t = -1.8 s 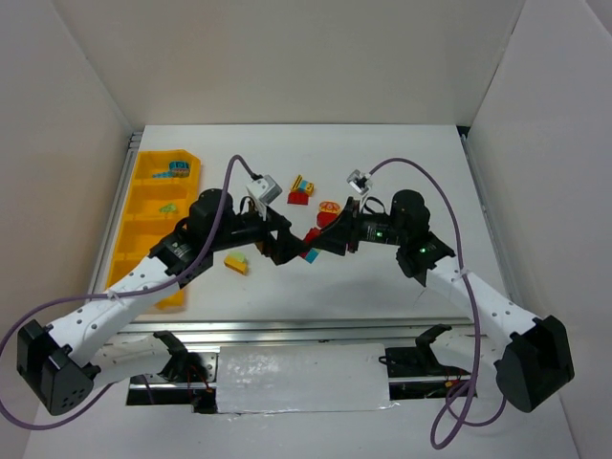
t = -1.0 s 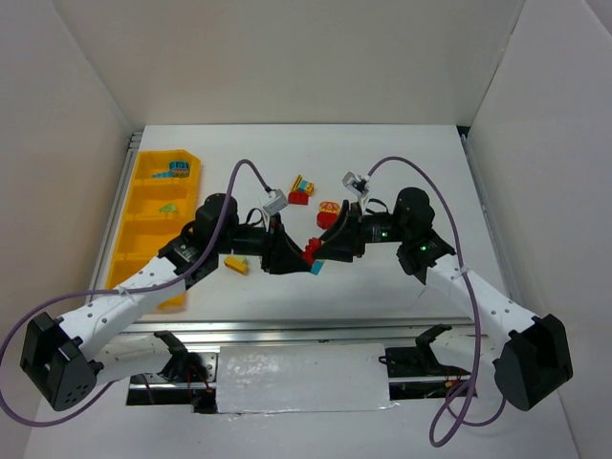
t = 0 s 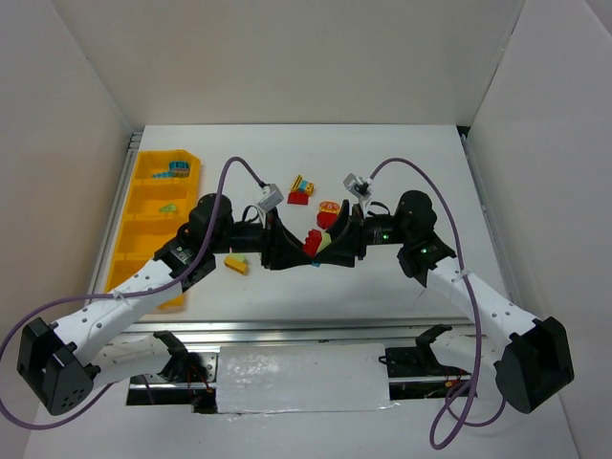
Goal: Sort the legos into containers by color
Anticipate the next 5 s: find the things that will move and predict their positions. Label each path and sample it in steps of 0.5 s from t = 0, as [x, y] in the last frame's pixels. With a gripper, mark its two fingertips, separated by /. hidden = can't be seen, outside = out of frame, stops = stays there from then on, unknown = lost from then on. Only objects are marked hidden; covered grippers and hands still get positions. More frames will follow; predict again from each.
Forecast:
red lego brick: [312, 243] [312, 244] [312, 245] [312, 245] [307, 241] [278, 228] [211, 199] [169, 186] [140, 185] [152, 183] [161, 173]
small blue lego brick: [317, 259] [318, 260] [318, 261] [318, 260] [315, 255] [286, 240] [222, 209] [180, 194] [151, 193] [164, 190] [175, 179]
small light green lego brick: [324, 242] [324, 242] [324, 243] [326, 242] [328, 242] [329, 236] [333, 219] [300, 218] [262, 216] [257, 217] [256, 221]
robot's left gripper: [309, 251]/[312, 259] [309, 251]/[312, 259] [309, 252]/[312, 260] [309, 252]/[312, 260] [305, 249]/[308, 257] [291, 241]/[296, 248] [208, 209]/[219, 207] [163, 199]/[176, 194] [135, 201]/[148, 194] [147, 199]/[159, 193] [162, 187]/[173, 183]
robot's right gripper: [313, 258]/[312, 245] [314, 254]/[313, 246] [315, 256]/[314, 242] [320, 245]/[321, 237] [325, 244]/[325, 236] [327, 233]/[329, 226] [332, 215]/[338, 211] [300, 213]/[307, 213] [255, 211]/[263, 214] stops

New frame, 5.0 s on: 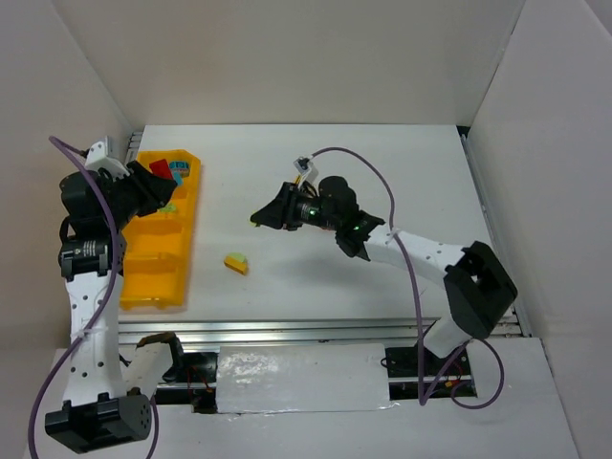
red lego brick: [162, 172] [160, 158] [162, 159] [142, 166] [143, 170] [148, 170] [154, 170] stops
small blue lego brick: [176, 178] [179, 166] [180, 166] [160, 171] [161, 176] [165, 177] stops
small light green lego brick: [256, 221] [209, 226] [212, 231] [187, 208] [176, 191] [177, 189] [177, 192] [174, 189] [173, 195] hidden [175, 194]
robot's left gripper: [162, 185]/[174, 181] [162, 170]/[174, 168] [164, 171]/[176, 170] [143, 180]/[155, 174] [145, 184]/[157, 178] [149, 184]/[161, 179] [155, 184]/[167, 179] stops
robot's right gripper: [251, 218]/[258, 218] [206, 223]/[214, 224] [207, 229]/[216, 231] [184, 208]/[192, 211] [173, 186]/[179, 191] [175, 188]/[181, 193] [173, 190]/[180, 195] [170, 188]/[176, 192] stops

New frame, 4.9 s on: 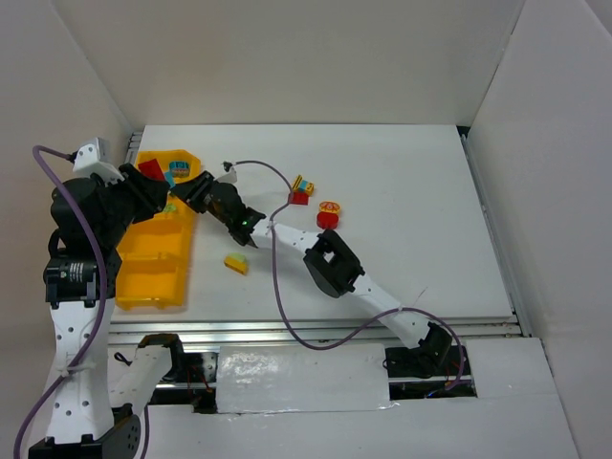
red lego brick: [152, 172] [155, 173] [154, 174] [174, 181] [195, 189] [234, 199] [256, 209] [260, 214] [260, 215] [259, 215] [232, 193]
small blue lego brick: [169, 179] [171, 180] [170, 180] [189, 188] [208, 196] [246, 208] [268, 220] [271, 226] [272, 228] [271, 227] [290, 221]
small light green lego brick: [175, 192] [175, 198] [177, 210] hidden hidden hidden [177, 210] [177, 210] [177, 210] [177, 210] hidden
robot's left gripper: [153, 186]/[167, 182] [156, 186]/[170, 182] [154, 188]/[168, 184] [162, 187]/[175, 184] [193, 199]/[204, 199] [235, 208]/[241, 210] [260, 219]/[263, 225] [263, 224]/[265, 230] [263, 225]/[264, 232] [262, 224]/[264, 230] [236, 204]/[241, 206]
robot's right gripper: [169, 189]/[175, 194] [166, 192]/[174, 199] [173, 205]/[188, 212] [227, 164]/[244, 168] [302, 194]/[325, 197] [302, 232]/[315, 225] [279, 250]/[282, 241] [269, 229]/[272, 220] [270, 228]/[271, 218] [268, 227]/[267, 222] [291, 219]/[292, 216]

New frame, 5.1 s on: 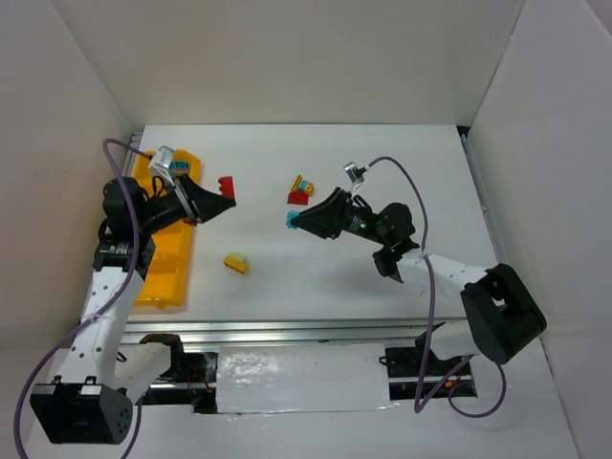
red lego brick: [227, 189] [161, 204] hidden [152, 250] hidden [152, 250] stops
small blue lego brick: [294, 220] [303, 216] [302, 217] [298, 215] [299, 231] [306, 234] [311, 247] [312, 249] [310, 248] [308, 246] hidden
robot's left gripper: [228, 200]/[234, 200] [157, 224]/[164, 213] [147, 250]/[157, 229] [153, 219]/[171, 194] [261, 204]/[270, 217] [291, 230]/[300, 267] [308, 223]/[318, 263] [315, 229]/[321, 266] [317, 240]/[320, 257] [316, 239]/[319, 256] [246, 155]/[259, 159]
robot's right gripper: [292, 218]/[293, 215] [302, 213]/[305, 211] [300, 215]/[304, 214] [295, 214]/[299, 213] [296, 231]/[297, 228] [304, 232]/[307, 232] [312, 246]/[313, 246] [310, 250]/[311, 251] [308, 247]/[309, 249] [308, 242]/[311, 246] [339, 222]/[346, 226]

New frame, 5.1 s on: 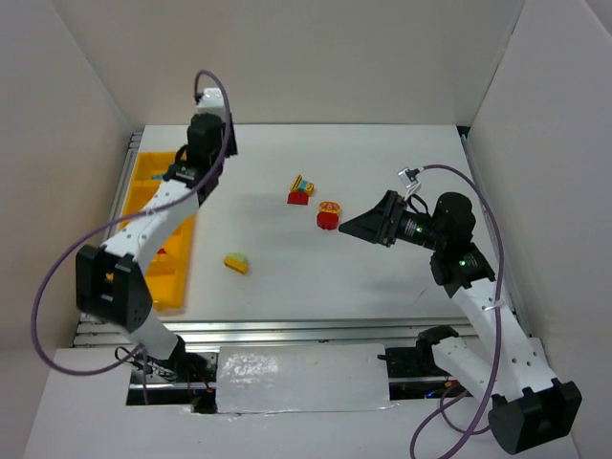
yellow and light green lego stack: [236, 263] [236, 263] [236, 263] [236, 263] [236, 263] [236, 263] [236, 263] [236, 263] [232, 268] [255, 263] [279, 252]
robot's left gripper: [216, 135]/[229, 134] [148, 141]/[158, 135] [146, 159]/[165, 148] [146, 148]/[171, 132] [201, 190]/[232, 181] [163, 236]/[197, 225] [149, 246]/[184, 232] [153, 245]/[188, 233] [154, 243]/[189, 232] [207, 247]/[234, 238] [270, 248]/[285, 241]
robot's right gripper: [340, 225]/[349, 228] [341, 236]/[352, 238] [336, 237]/[348, 242] [333, 224]/[349, 232] [322, 213]/[350, 221] [270, 240]/[299, 235] [231, 268]/[251, 250] [230, 271]/[248, 252] [229, 273]/[239, 263] [267, 262]/[280, 254] [288, 247]/[303, 240]

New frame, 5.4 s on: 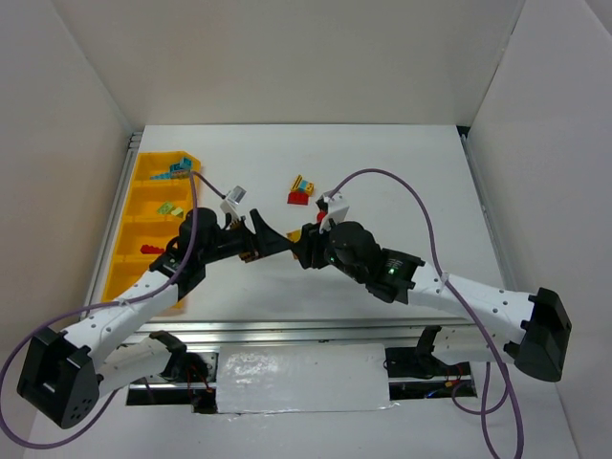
yellow and light green lego stack: [297, 243] [293, 247] [289, 248] hidden [291, 244] [286, 238] [284, 239] [281, 240] [279, 242] [284, 252] [286, 264]
robot's left gripper: [281, 248]/[294, 243] [275, 240]/[291, 236] [283, 239]/[293, 236] [282, 235]/[289, 233] [284, 233]/[289, 232] [280, 225]/[282, 228] [279, 225]/[280, 228] [278, 224]/[279, 228] [268, 215]/[279, 224] [278, 227]/[288, 250] [288, 251]/[291, 272]
robot's right gripper: [292, 246]/[307, 240] [288, 250]/[303, 244] [283, 251]/[297, 244] [279, 244]/[294, 238] [286, 253]/[306, 241] [294, 261]/[296, 251] [286, 252]/[287, 244] [279, 249]/[279, 245] [277, 255]/[279, 247] [299, 266]/[299, 256] [302, 287]/[303, 278]

